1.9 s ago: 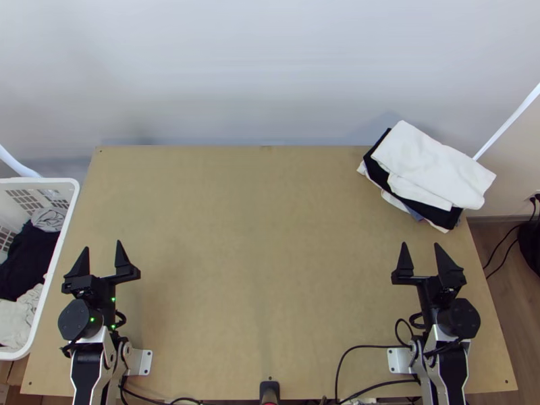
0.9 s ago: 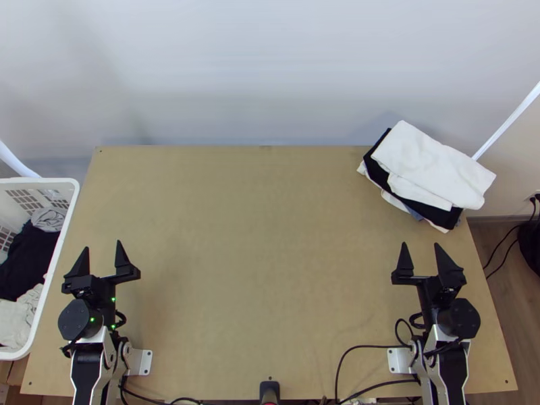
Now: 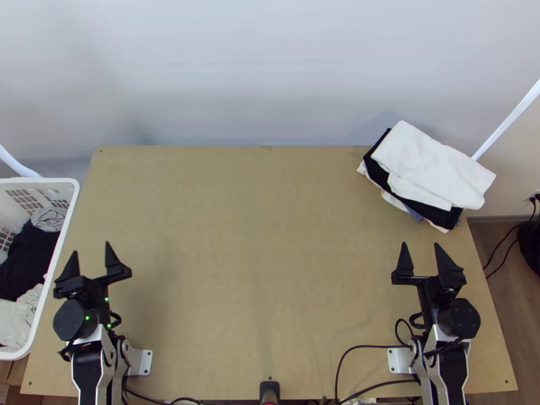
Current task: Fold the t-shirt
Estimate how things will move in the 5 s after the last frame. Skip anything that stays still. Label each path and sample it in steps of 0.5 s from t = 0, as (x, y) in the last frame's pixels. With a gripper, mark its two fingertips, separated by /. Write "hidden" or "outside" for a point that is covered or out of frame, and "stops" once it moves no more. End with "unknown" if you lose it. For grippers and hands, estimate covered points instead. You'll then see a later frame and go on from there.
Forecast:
black t-shirt: (24, 262) (24, 262) (24, 262) (24, 262) (24, 262) (24, 262) (24, 260) (22, 259) (13, 254) (24, 237) (93, 222)
robot's left gripper: (94, 244)/(94, 244) (6, 225)/(6, 225) outside outside (21, 241)/(21, 241) (28, 236)/(28, 236) (37, 241)/(37, 241) (15, 238)/(15, 238) outside outside (26, 95)/(26, 95)

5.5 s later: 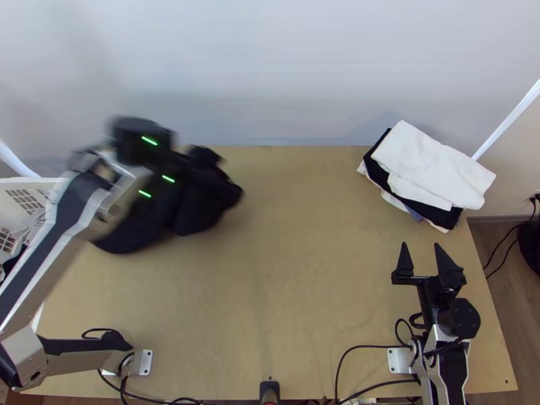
black t-shirt: (162, 207) (236, 231) (240, 236) (241, 237) (242, 237) (242, 237) (242, 237) (241, 235) (138, 197) (79, 175) (162, 184)
robot's left gripper: (209, 158)/(209, 158) (289, 211)/(316, 227) (320, 242)/(320, 242) (323, 216)/(323, 216) (230, 182)/(230, 182) (155, 204)/(155, 204) (153, 229)/(153, 229) (144, 206)/(144, 206) (43, 120)/(43, 120) (23, 75)/(23, 75) (192, 110)/(192, 110)

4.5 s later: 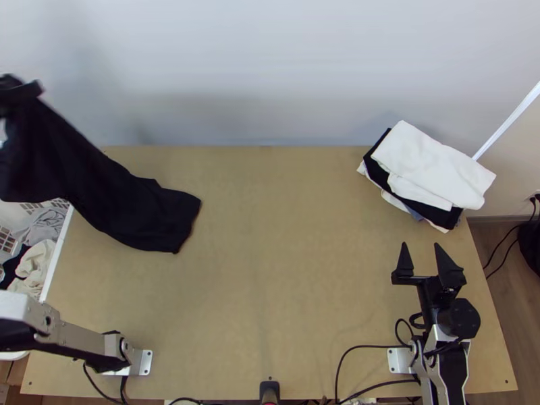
black t-shirt: (79, 175) (162, 184) (217, 216) (247, 227) (278, 245) (285, 251) stops
robot's left gripper: (23, 75)/(23, 75) (192, 110)/(192, 110) (295, 181)/(295, 181) (351, 225)/(351, 225) (343, 196)/(343, 196) (335, 210)/(335, 210) (339, 206)/(339, 206) (275, 150)/(275, 150) (178, 202)/(178, 202) (163, 236)/(163, 236) (163, 233)/(163, 233)
robot's right gripper: (421, 241)/(421, 241) (421, 241)/(421, 241) (421, 241)/(421, 241) (421, 241)/(421, 241) (421, 241)/(421, 241) (421, 241)/(421, 241) (421, 241)/(421, 241) (421, 241)/(421, 241) (420, 241)/(420, 241) (410, 242)/(410, 242) (382, 240)/(382, 240)

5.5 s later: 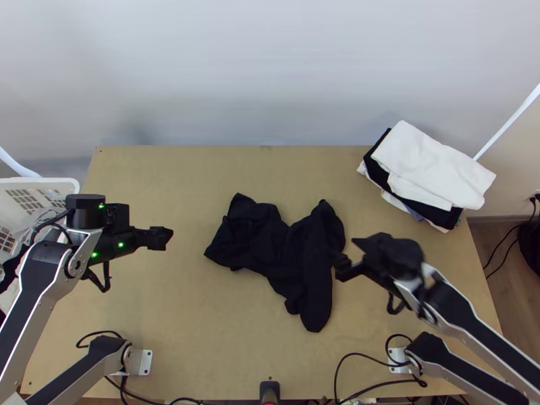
black t-shirt: (285, 251) (285, 251) (285, 251) (287, 249) (289, 244) (291, 233) (287, 206) (283, 180) (280, 209) (276, 251) (274, 254)
robot's left gripper: (161, 231)/(161, 231) (157, 227)/(157, 227) (154, 227)/(154, 227) (171, 233)/(171, 233) (209, 243)/(209, 243) (228, 242)/(228, 242) (213, 210)/(213, 210) (139, 137)/(172, 137) (77, 135)/(114, 139) (145, 217)/(175, 218) (182, 206)/(208, 205)
robot's right gripper: (337, 243)/(337, 243) (317, 257)/(317, 257) (317, 251)/(317, 251) (335, 235)/(335, 235) (352, 228)/(352, 228) (367, 215)/(367, 215) (385, 195)/(385, 195) (416, 141)/(416, 141) (501, 132)/(501, 132) (411, 198)/(411, 198) (392, 191)/(392, 191)

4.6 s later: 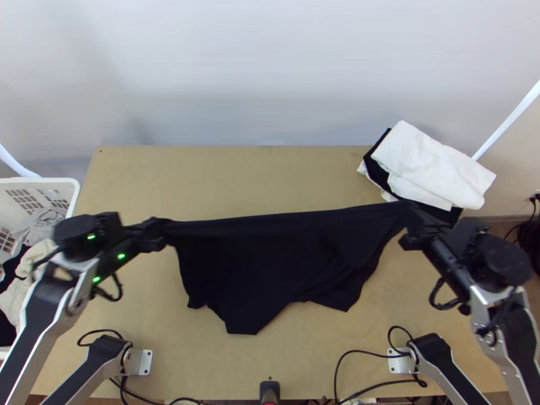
black t-shirt: (275, 260) (274, 252) (273, 251) (273, 252) (273, 252) (273, 252) (273, 252) (273, 251) (273, 251) (263, 237) (251, 204)
robot's left gripper: (153, 219)/(182, 220) (188, 201)/(213, 199) (198, 194)/(198, 194) (188, 215)/(188, 215) (199, 231)/(199, 231) (201, 235)/(201, 235) (203, 232)/(203, 232) (206, 232)/(206, 232) (189, 215)/(189, 215) (129, 158)/(160, 147) (94, 119)/(128, 103)
robot's right gripper: (404, 202)/(404, 202) (389, 191)/(389, 191) (381, 192)/(381, 192) (379, 192)/(379, 192) (379, 193)/(379, 193) (378, 193)/(378, 193) (377, 192)/(377, 192) (377, 192)/(377, 192) (379, 195)/(379, 195) (378, 184)/(378, 184) (372, 165)/(372, 165)

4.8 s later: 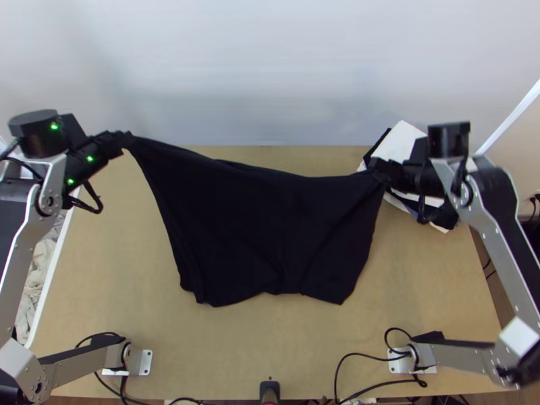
black t-shirt: (258, 225) (241, 171) (236, 149) (245, 139) (258, 193) (254, 279) (263, 302) (264, 291) (272, 265) (272, 251) (272, 243)
robot's left gripper: (108, 138)/(141, 124) (66, 92)/(103, 73) (56, 85)/(96, 66) (55, 57)/(55, 57) outside outside (86, 238)/(92, 236) (113, 210)/(144, 201) (144, 184)/(172, 174) (170, 159)/(170, 159) (158, 146)/(158, 146)
robot's right gripper: (375, 171)/(375, 171) (382, 132)/(382, 132) (392, 116)/(392, 116) (417, 81)/(417, 81) outside (494, 207)/(494, 207) (401, 223)/(401, 223) (368, 194)/(368, 194) (360, 172)/(360, 172) (356, 157)/(356, 157) (363, 144)/(363, 144)

